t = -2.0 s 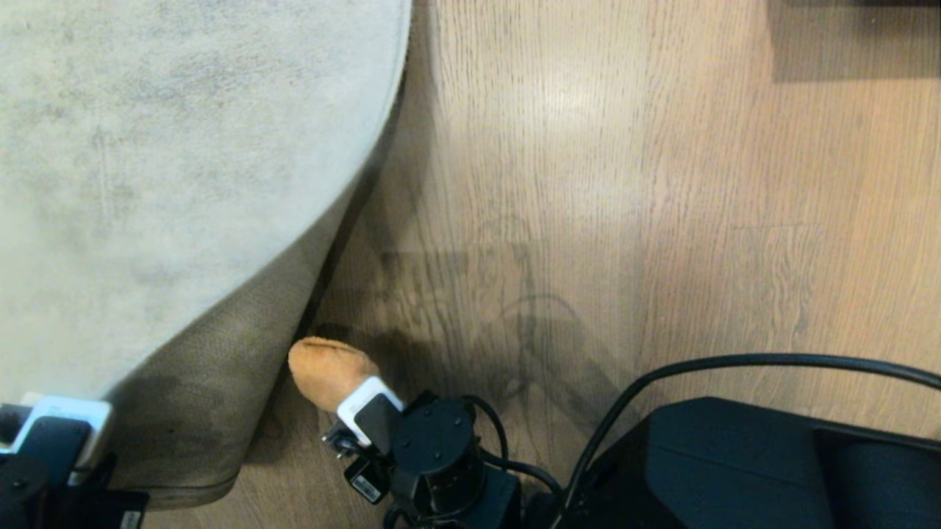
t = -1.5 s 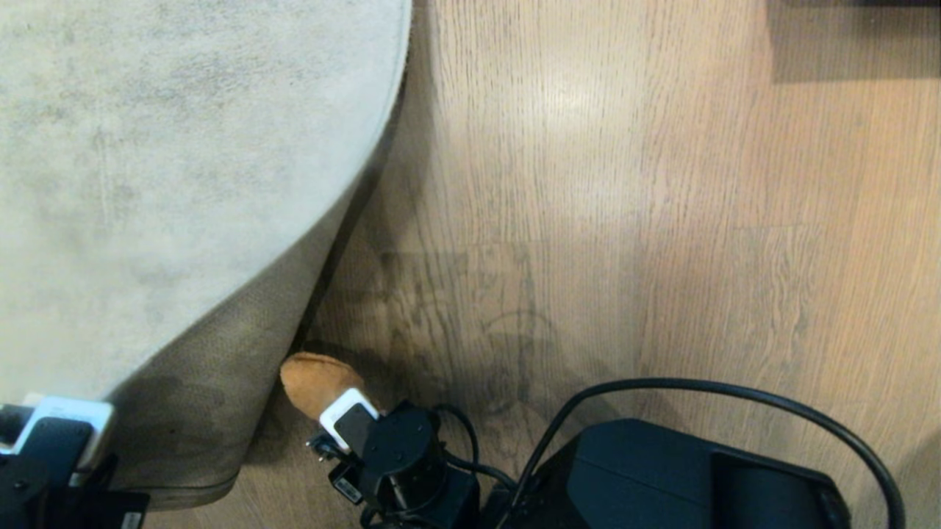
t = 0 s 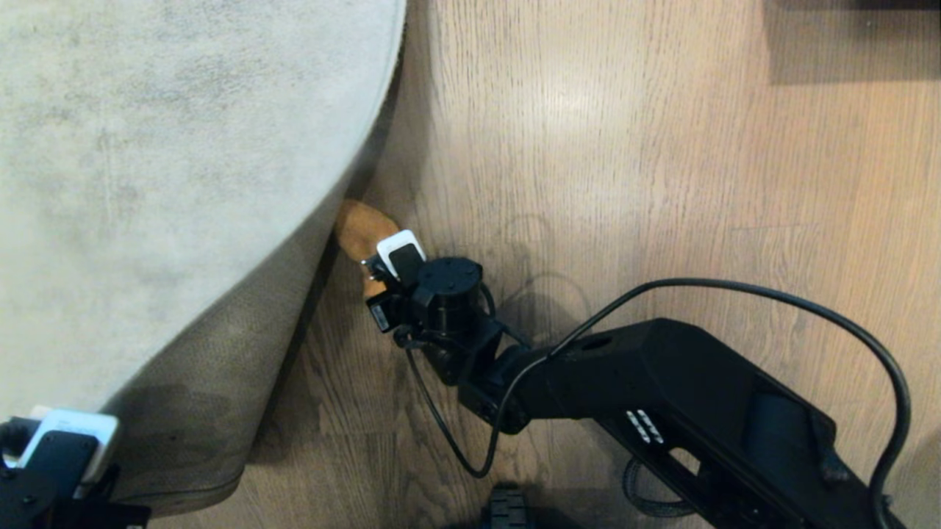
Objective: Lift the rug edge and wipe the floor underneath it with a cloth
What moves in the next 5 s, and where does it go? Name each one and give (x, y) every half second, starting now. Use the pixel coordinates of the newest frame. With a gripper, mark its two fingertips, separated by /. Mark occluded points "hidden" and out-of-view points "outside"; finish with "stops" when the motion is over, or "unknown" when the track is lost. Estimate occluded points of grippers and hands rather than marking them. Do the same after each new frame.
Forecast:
orange cloth: (372, 245) (412, 212) (452, 290) (410, 366) (340, 433) (330, 399) (343, 342) (359, 280) (403, 201) (463, 175) (541, 198)
right gripper: (369, 269)/(381, 262) (409, 236)/(421, 229) (452, 311)/(463, 304) (410, 389)/(421, 381) (337, 460)/(348, 451) (326, 425)/(338, 416) (340, 365)/(352, 356) (357, 303)/(369, 295) (401, 227)/(413, 218) (461, 204)/(472, 194) (537, 230)/(548, 219)

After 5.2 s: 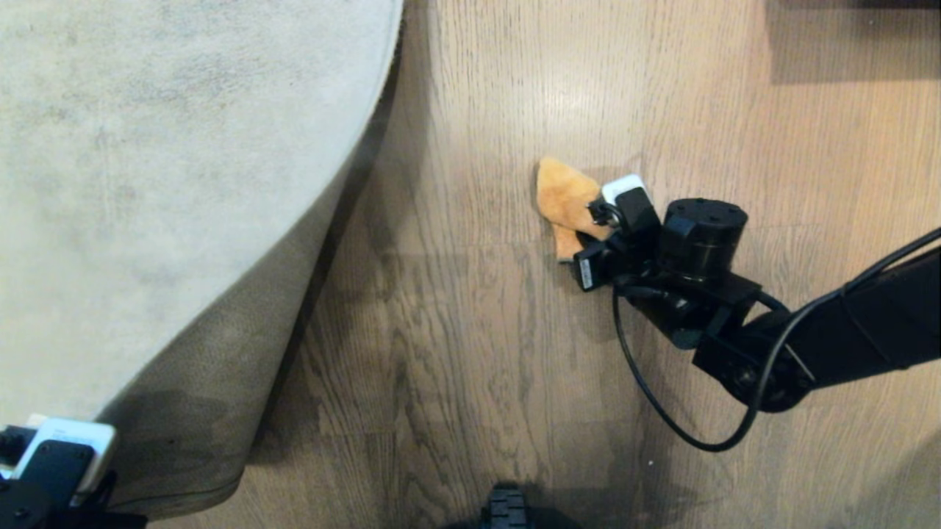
orange cloth: (572, 207) (674, 225) (772, 253) (842, 321) (909, 394) (901, 466) (893, 499) (893, 498) (894, 497) (903, 492) (906, 491)
right gripper: (568, 241)/(578, 229) (663, 269)/(675, 250) (754, 310)/(765, 278) (827, 391)/(841, 353) (896, 478)/(915, 436) outside outside outside outside outside outside

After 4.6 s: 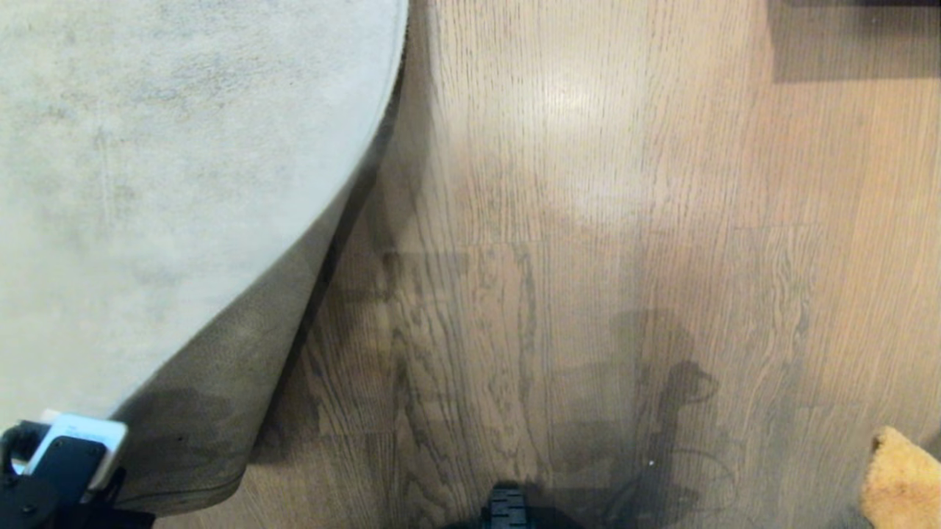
light gray rug: (175, 212) (175, 212) (175, 212) (178, 210) (181, 210) (180, 212) (194, 214) (201, 215) (206, 215) (207, 215) (215, 224)
orange cloth: (906, 491) (907, 491) (929, 501) stops
left gripper: (112, 461)/(125, 469) (112, 461)/(125, 469) (112, 461)/(125, 469) (114, 454)/(127, 461) (122, 451)/(141, 460) (123, 458)/(147, 467) (115, 464)/(170, 482) (120, 447)/(197, 477) (119, 413)/(221, 445) (126, 394)/(240, 412) (126, 410)/(239, 433)

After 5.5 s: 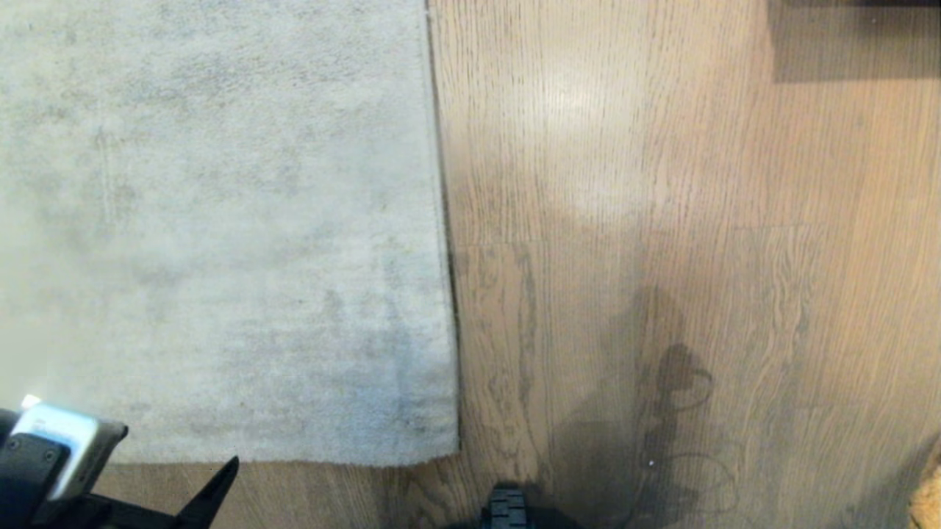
left gripper: (126, 428)/(237, 456) (154, 465)/(249, 516) outside outside (307, 526)/(319, 528) (358, 498)/(367, 503) (389, 468)/(398, 474) (404, 449)/(412, 454) (411, 437)/(419, 443) (411, 413)/(419, 419) (374, 378)/(383, 384)

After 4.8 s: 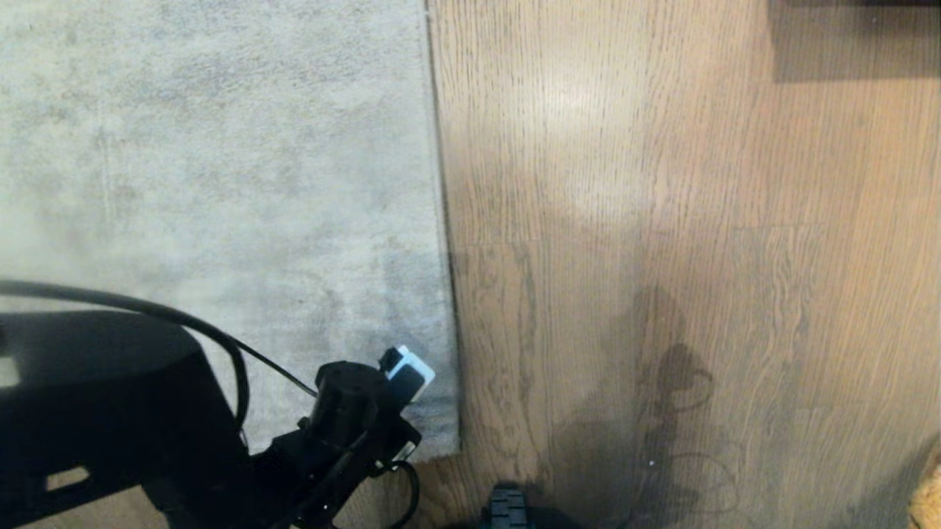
left gripper: (407, 391)/(416, 397) (325, 358)/(333, 364) outside outside outside outside outside outside outside outside outside

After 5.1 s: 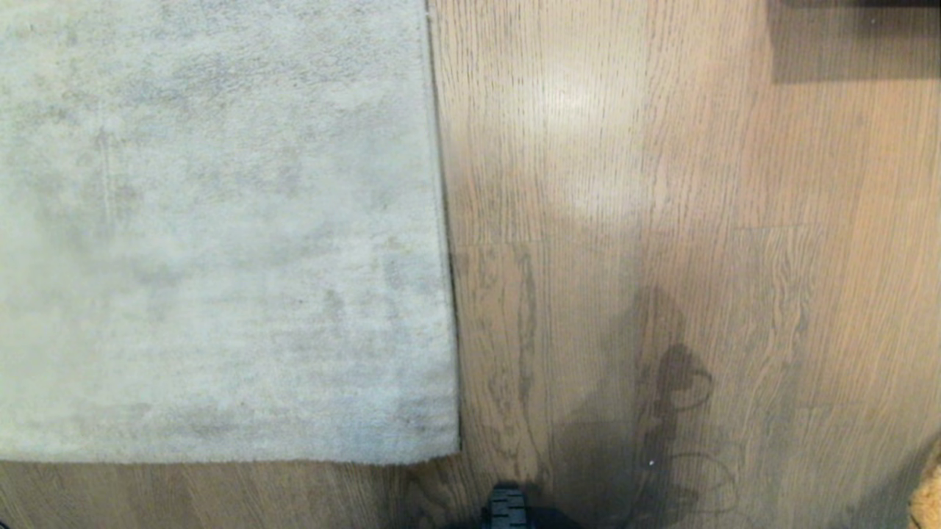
light gray rug: (222, 234) (223, 237) (224, 241) (226, 246) (227, 252) (228, 259) (231, 269) (236, 274) (240, 279) (248, 289) (253, 295)

